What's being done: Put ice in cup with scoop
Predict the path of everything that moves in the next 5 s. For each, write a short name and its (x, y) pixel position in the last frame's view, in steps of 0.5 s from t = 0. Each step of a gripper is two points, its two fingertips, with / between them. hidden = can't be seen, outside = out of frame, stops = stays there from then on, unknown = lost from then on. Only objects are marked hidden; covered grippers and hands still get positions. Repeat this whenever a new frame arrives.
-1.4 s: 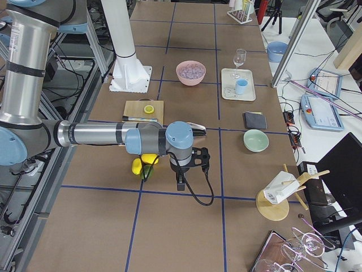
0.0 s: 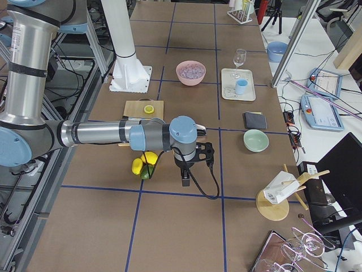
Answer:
robot's left gripper: outside outside outside (218, 1)/(211, 5) (215, 22)/(205, 23) (208, 43)/(197, 43) (200, 59)/(189, 58) (199, 65)/(188, 64) (196, 68)/(185, 67) (197, 69)/(186, 69) (198, 70)/(186, 70)
robot's right gripper: (185, 163)/(186, 182) (186, 161)/(188, 181) (190, 159)/(192, 178) (190, 157)/(193, 176) (190, 157)/(193, 176) (192, 155)/(195, 174) (192, 155)/(195, 174) (192, 154)/(196, 173) (192, 154)/(196, 172) (192, 153)/(196, 172) (192, 142)/(195, 159)

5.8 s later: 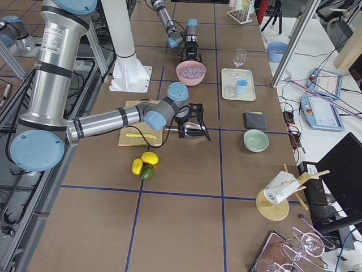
metal scoop: (191, 130) (191, 130) (191, 130) (193, 130) (194, 130) (195, 123) (196, 111) (195, 101) (193, 93) (192, 84) (192, 75)
robot's right gripper: (183, 120)/(182, 135) (174, 118)/(174, 132) (170, 122)/(168, 134) (168, 125)/(167, 136) (169, 131)/(169, 134) (175, 126)/(175, 129) (175, 116)/(176, 119) (175, 114)/(178, 116) (178, 109)/(180, 110) (178, 90)/(181, 91) (178, 79)/(180, 80)

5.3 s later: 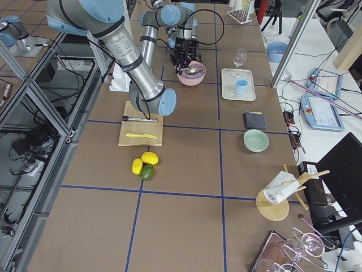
metal scoop: (191, 71) (187, 69) (184, 69) (183, 70) (185, 71) (188, 72) (191, 72) stops
robot's right gripper: (177, 74)/(180, 75) (173, 70)/(176, 71) (172, 66)/(175, 67) (170, 68)/(173, 69) (173, 72)/(176, 72) (176, 75)/(179, 76) (178, 79)/(181, 80) (179, 81)/(182, 82) (178, 84)/(180, 85) stops

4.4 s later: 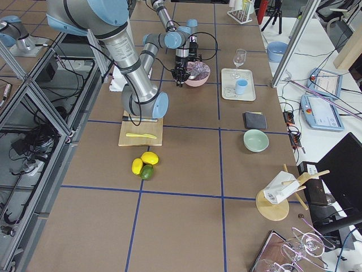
metal scoop: (193, 74) (193, 73) (193, 71) (194, 66) (204, 66) (219, 69) (231, 72) (233, 75) (235, 79) (233, 78) (232, 78)
robot's right gripper: (178, 87)/(180, 87) (178, 86)/(181, 87) (178, 84)/(180, 85) (178, 79)/(181, 80) (185, 78)/(187, 79) (200, 76)/(202, 78) (213, 80)/(215, 82) (215, 85)/(217, 87) (217, 85)/(219, 86) (217, 84)/(219, 85) (216, 82)/(219, 83)

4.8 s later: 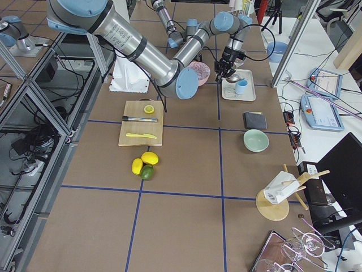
metal scoop: (231, 78) (232, 78) (232, 78) (233, 78) (233, 78) (233, 79) (230, 83) (213, 102) (203, 117) (198, 125) (196, 129)
robot's right gripper: (216, 82)/(219, 84) (217, 82)/(220, 83) (218, 81)/(220, 83) (218, 81)/(220, 82) (219, 76)/(222, 78) (220, 70)/(221, 72) (204, 81)/(204, 83) (185, 99)/(185, 102) (175, 116)/(175, 119) (172, 127)/(172, 130) (172, 131)/(171, 134)

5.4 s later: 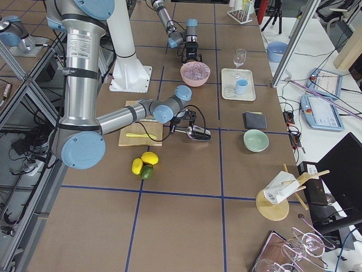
robot's left gripper: (198, 70)/(186, 70) (198, 70)/(186, 70) (198, 70)/(186, 70) (198, 70)/(186, 70) (198, 70)/(186, 70) (199, 70)/(187, 70) (201, 68)/(189, 69) (209, 62)/(197, 64) (221, 51)/(210, 54) (234, 32)/(224, 36) (239, 2)/(231, 8)
robot's right gripper: (171, 131)/(170, 133) (170, 130)/(169, 132) (169, 128)/(168, 131) (171, 124)/(169, 133) (181, 118)/(179, 130) (192, 129)/(193, 143) (185, 153)/(188, 170) (174, 163)/(175, 182) stops

